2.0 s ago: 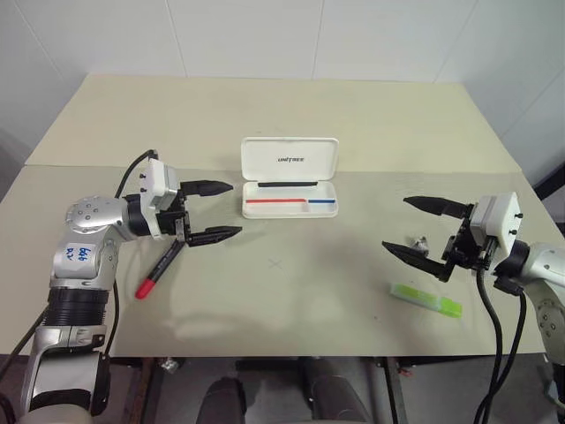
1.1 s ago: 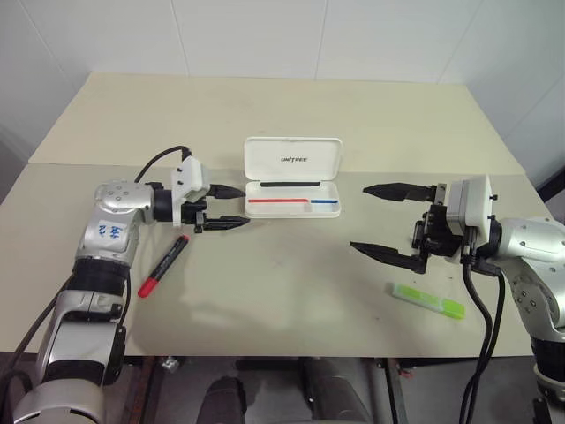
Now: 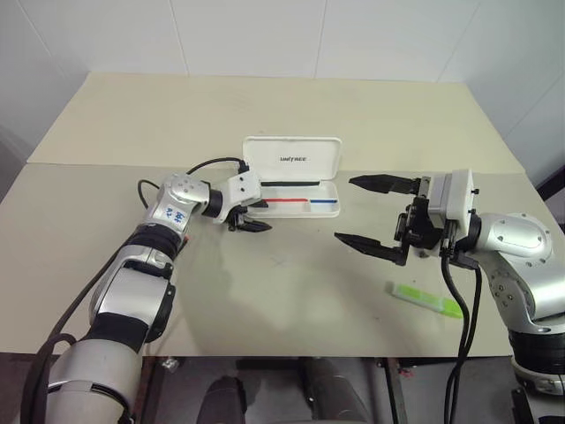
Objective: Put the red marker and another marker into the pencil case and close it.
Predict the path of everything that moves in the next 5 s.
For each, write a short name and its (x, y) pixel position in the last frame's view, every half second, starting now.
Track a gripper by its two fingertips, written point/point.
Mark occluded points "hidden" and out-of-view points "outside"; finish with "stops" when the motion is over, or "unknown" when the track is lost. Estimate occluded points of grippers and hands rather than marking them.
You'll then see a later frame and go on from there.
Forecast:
white pencil case: (290, 178) (290, 173) (298, 194) (299, 229) (299, 234) (299, 234) (299, 234) (299, 234) (300, 235) (302, 237) (306, 236)
black marker with red cap: (161, 267) hidden (161, 267) hidden hidden hidden (161, 267) (165, 266) (179, 261) (208, 247) (298, 257)
left gripper: (268, 205)/(272, 228) (272, 208)/(275, 216) (268, 230)/(270, 238) (273, 265)/(273, 276) (254, 267)/(258, 282) (202, 264)/(217, 278) (144, 264)/(168, 276) (152, 269)/(169, 278) (172, 264)/(179, 272) (197, 246)/(201, 260) (285, 254)/(284, 267)
right gripper: (349, 181)/(335, 234) (347, 172)/(333, 227) (358, 191)/(344, 240) (362, 206)/(348, 256) (353, 202)/(341, 253) (337, 198)/(328, 251) (321, 194)/(316, 249) (321, 192)/(314, 246) (326, 189)/(317, 242) (335, 185)/(325, 238) (363, 206)/(351, 261)

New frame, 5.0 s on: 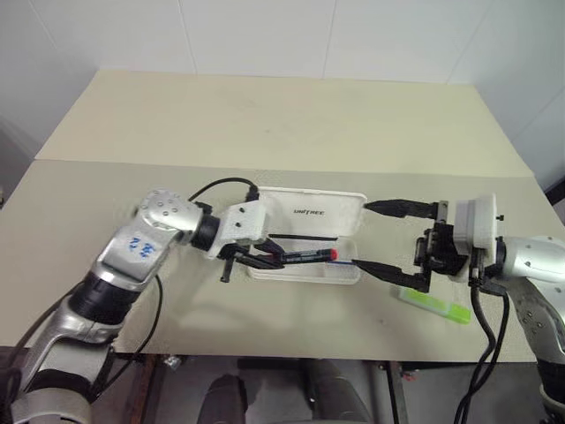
black marker with red cap: (298, 257) (306, 241) (307, 247) (309, 253) (309, 250) (307, 250) (307, 250) (302, 250) stops
green highlighter: (433, 305) (433, 305) (433, 305) (433, 305) (433, 305) (433, 305) (433, 303) (424, 294) (382, 272) (316, 258) (279, 269)
small gray sharpener: hidden (429, 251) (429, 251) (429, 251) (429, 251) (429, 251) (429, 251) (422, 248) (418, 246) hidden hidden
left gripper: (285, 254)/(284, 267) (294, 238)/(295, 249) (299, 239)/(299, 256) (313, 227)/(311, 260) (305, 223)/(296, 271) (285, 231)/(275, 284) (259, 243)/(246, 298) (248, 242)/(235, 297) (235, 232)/(228, 284) (216, 230)/(213, 279) (205, 232)/(206, 282)
right gripper: (363, 206)/(351, 261) (395, 220)/(377, 267) (396, 217)/(377, 262) (395, 214)/(374, 260) (425, 223)/(398, 256) (455, 277)/(426, 304) (444, 286)/(428, 319) (434, 285)/(427, 308) (393, 267)/(388, 285) (326, 251)/(323, 271) (285, 260)/(284, 280)

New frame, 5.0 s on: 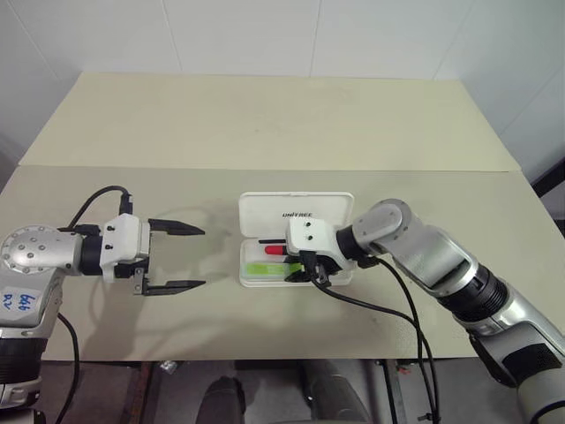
small gray sharpener: hidden hidden hidden hidden (420, 246) (418, 246) (414, 246) (410, 248) (365, 255) (338, 269) (334, 271)
left gripper: (205, 232)/(206, 282) (205, 232)/(207, 281) (206, 229)/(208, 278) (223, 229)/(222, 279) (249, 223)/(245, 273) (254, 222)/(250, 272) (254, 220)/(250, 272) (255, 215)/(253, 265) (242, 223)/(241, 271) (236, 229)/(235, 275) (236, 228)/(236, 274)
right gripper: (285, 260)/(284, 280) (284, 261)/(284, 281) (284, 252)/(286, 288) (321, 237)/(316, 274) (440, 231)/(408, 247) (433, 237)/(413, 252) (419, 239)/(409, 250) (410, 243)/(404, 252) (368, 249)/(364, 260) (341, 259)/(339, 275) (335, 251)/(334, 280)

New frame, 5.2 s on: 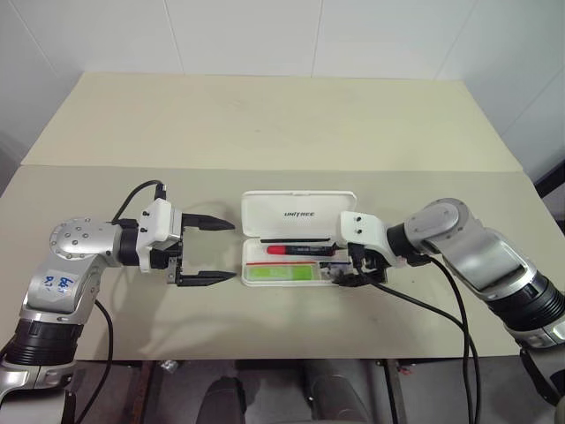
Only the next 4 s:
white pencil case: (299, 238) (299, 238) (299, 238) (299, 238) (300, 240) (301, 251) (301, 258) stops
left gripper: (236, 227)/(237, 274) (232, 222)/(233, 265) (226, 209)/(226, 231) (226, 187)/(227, 191) (244, 193)/(245, 197) (261, 222)/(261, 225) (268, 229)/(268, 232) (270, 221)/(270, 224) (272, 214)/(272, 217)
right gripper: (333, 247)/(332, 282) (336, 231)/(341, 278) (360, 206)/(361, 256) (367, 193)/(361, 237) (365, 195)/(357, 237) (364, 197)/(354, 238) (363, 198)/(352, 238) (361, 200)/(349, 239) (360, 201)/(347, 239)

